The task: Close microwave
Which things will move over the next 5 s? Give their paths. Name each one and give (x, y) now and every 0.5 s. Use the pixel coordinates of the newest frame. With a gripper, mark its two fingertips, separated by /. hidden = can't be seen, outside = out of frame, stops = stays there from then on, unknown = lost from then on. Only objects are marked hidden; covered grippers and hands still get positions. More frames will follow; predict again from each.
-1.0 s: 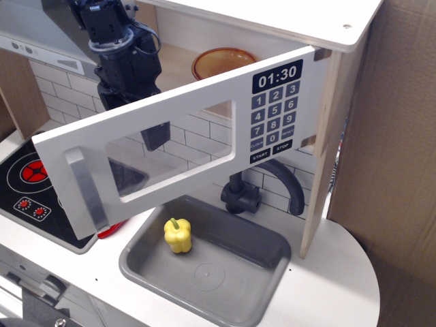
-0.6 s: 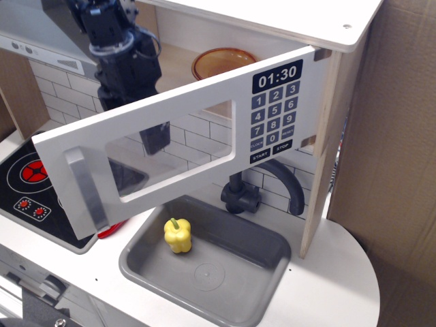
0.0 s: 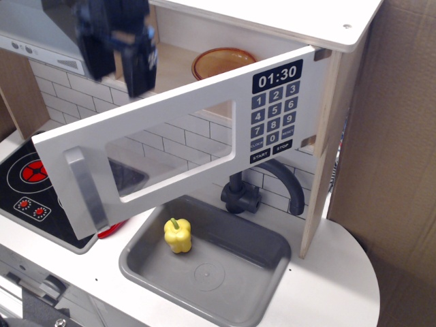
white microwave door: (188, 142) (188, 142) (188, 142) (188, 140) (187, 120) (189, 98) (198, 83) (205, 74) (208, 72) (211, 69) (213, 67)
black robot gripper: (99, 79)/(140, 96) (106, 41)/(162, 60) (149, 106)/(217, 124) (162, 166)/(229, 183) (149, 165)/(206, 184) (136, 147)/(185, 167) (136, 118)/(177, 138) (140, 104)/(178, 124) (144, 101)/(181, 120) (144, 91)/(181, 111) (142, 99)/(179, 118)

